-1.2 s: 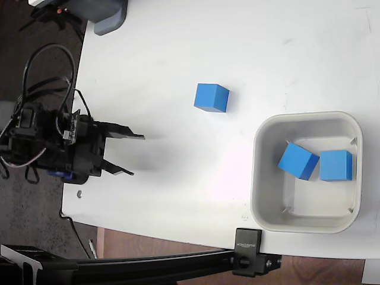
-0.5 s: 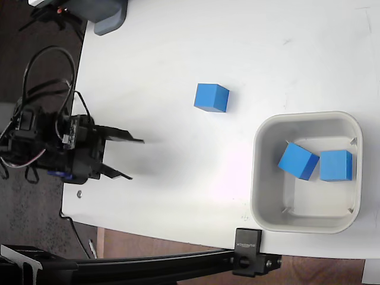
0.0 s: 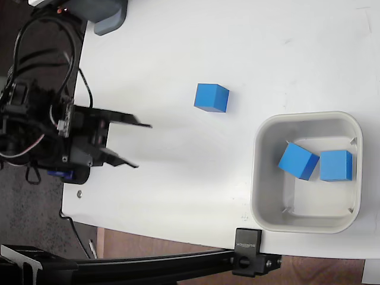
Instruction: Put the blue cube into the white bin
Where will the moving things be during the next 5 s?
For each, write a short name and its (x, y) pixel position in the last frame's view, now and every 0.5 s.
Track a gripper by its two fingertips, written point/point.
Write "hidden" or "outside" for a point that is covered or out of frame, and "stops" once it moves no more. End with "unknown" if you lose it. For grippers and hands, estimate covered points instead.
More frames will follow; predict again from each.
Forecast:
blue cube: (211, 97) (211, 97) (211, 97) (211, 97) (211, 97) (211, 97) (212, 95) (215, 90) (248, 125) (308, 197) (313, 186)
black robot gripper: (151, 126)/(138, 167) (174, 106)/(162, 146) (197, 86)/(185, 125) (213, 74)/(202, 113) (215, 76)/(205, 114) (218, 77)/(208, 115) (219, 79)/(213, 111) (221, 76)/(217, 106) (242, 101)/(233, 142) (278, 157)/(261, 214) (228, 133)/(215, 185)

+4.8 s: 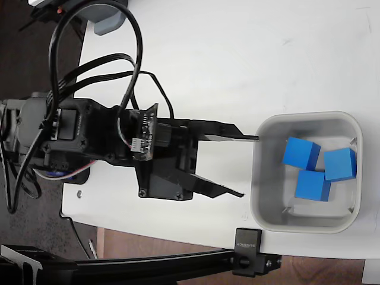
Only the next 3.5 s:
black robot gripper: (259, 138)/(243, 195) (182, 126)/(173, 169) (148, 138)/(139, 176) (144, 137)/(135, 174) stops

